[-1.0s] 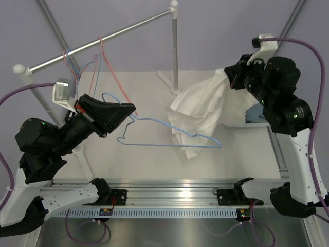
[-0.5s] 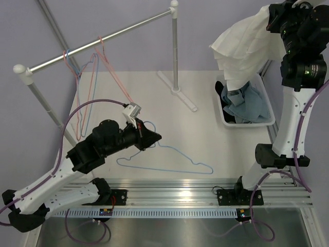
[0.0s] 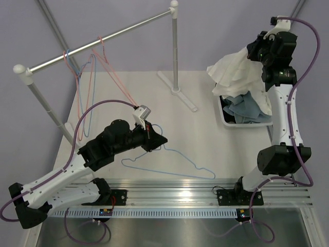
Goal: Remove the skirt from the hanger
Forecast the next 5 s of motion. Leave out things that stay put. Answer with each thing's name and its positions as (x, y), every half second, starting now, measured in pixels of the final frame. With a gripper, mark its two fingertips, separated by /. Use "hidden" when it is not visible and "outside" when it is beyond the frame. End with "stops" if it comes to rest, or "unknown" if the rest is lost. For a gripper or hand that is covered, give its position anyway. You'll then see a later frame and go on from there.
white skirt: (242, 77) (246, 86) (238, 94) (242, 95) (244, 96) stops
blue wire hanger: (166, 161) (166, 163) (165, 164) (163, 165) (166, 161) (173, 151) (178, 144) (189, 132) (193, 99) (174, 50) (148, 45)
robot's left gripper: (167, 139)/(167, 139) (166, 141)/(166, 141) (164, 143)/(164, 143) (164, 145)/(164, 145) (172, 139)/(172, 139) (182, 129)/(182, 129) (185, 122)/(185, 122) (183, 113)/(197, 121) (162, 123)/(173, 134) (159, 153)/(171, 161) (157, 160)/(168, 167)
robot's right gripper: (249, 46)/(249, 46) (270, 80)/(270, 80) (242, 103)/(245, 105) (251, 86)/(269, 94) (213, 115)/(228, 118) (209, 162)/(216, 155) (208, 164)/(212, 160) (214, 155)/(214, 155) (213, 125)/(213, 125) (191, 75)/(191, 75) (165, 70)/(165, 70)

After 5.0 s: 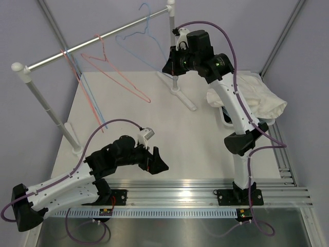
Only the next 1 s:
blue wire hanger: (146, 45) (139, 58) (140, 57)
robot's right gripper: (164, 71)/(164, 71) (152, 88)/(161, 85) (170, 92)/(189, 88)

